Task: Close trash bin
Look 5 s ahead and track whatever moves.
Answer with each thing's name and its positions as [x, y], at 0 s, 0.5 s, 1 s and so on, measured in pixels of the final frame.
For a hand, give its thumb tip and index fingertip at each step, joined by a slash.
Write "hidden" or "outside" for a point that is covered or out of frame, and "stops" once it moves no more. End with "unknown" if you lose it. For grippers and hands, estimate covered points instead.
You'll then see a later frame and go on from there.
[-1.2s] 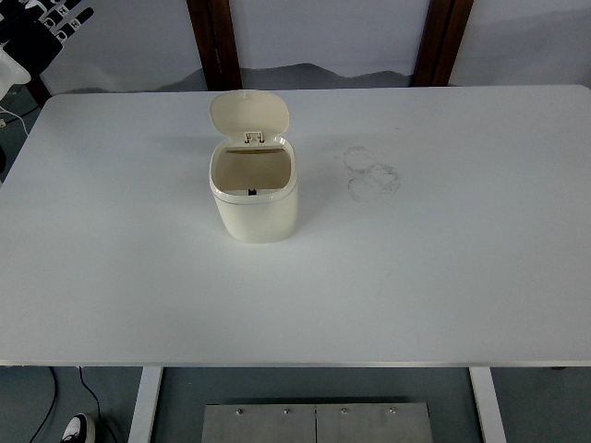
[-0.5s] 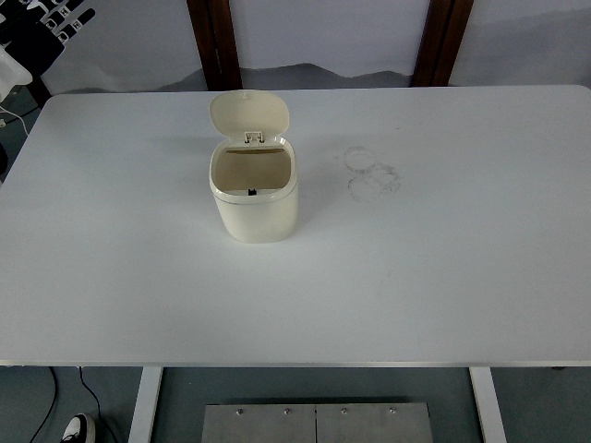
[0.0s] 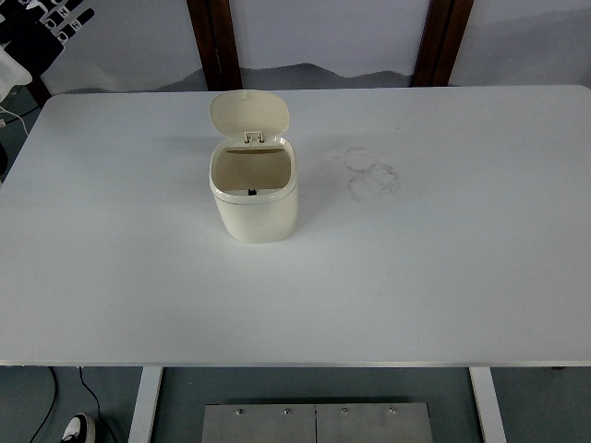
cream trash bin with hinged lid: [253, 171] [253, 171] [253, 171] [253, 171] [253, 171] [253, 171] [253, 171] [253, 174] [254, 183] [254, 189] [254, 189]
black and white robot hand: [92, 12]/[67, 0] [92, 12]/[67, 0] [94, 11]/[70, 0] [164, 4]/[147, 0] [231, 26]/[221, 3] [282, 59]/[278, 14] [286, 100]/[287, 51] [280, 120]/[283, 71] [278, 141]/[282, 93] [281, 163]/[284, 118] [282, 178]/[285, 135]

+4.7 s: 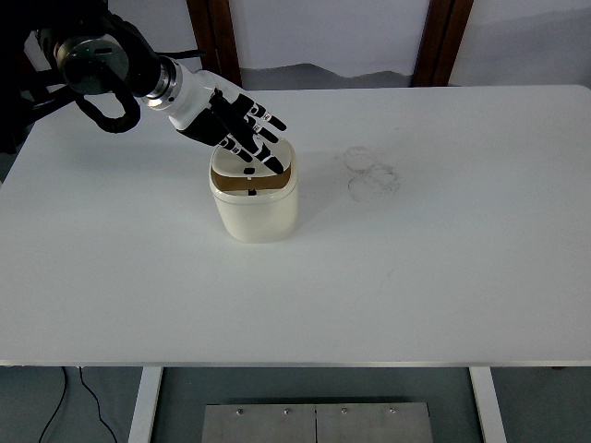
black and white robot hand: [282, 172]/[284, 128] [281, 181]/[285, 138] [278, 184]/[282, 142] [277, 184]/[281, 143] [276, 185]/[279, 145] [273, 186]/[275, 146] [277, 169]/[278, 126] [304, 99]/[305, 50] outside outside outside

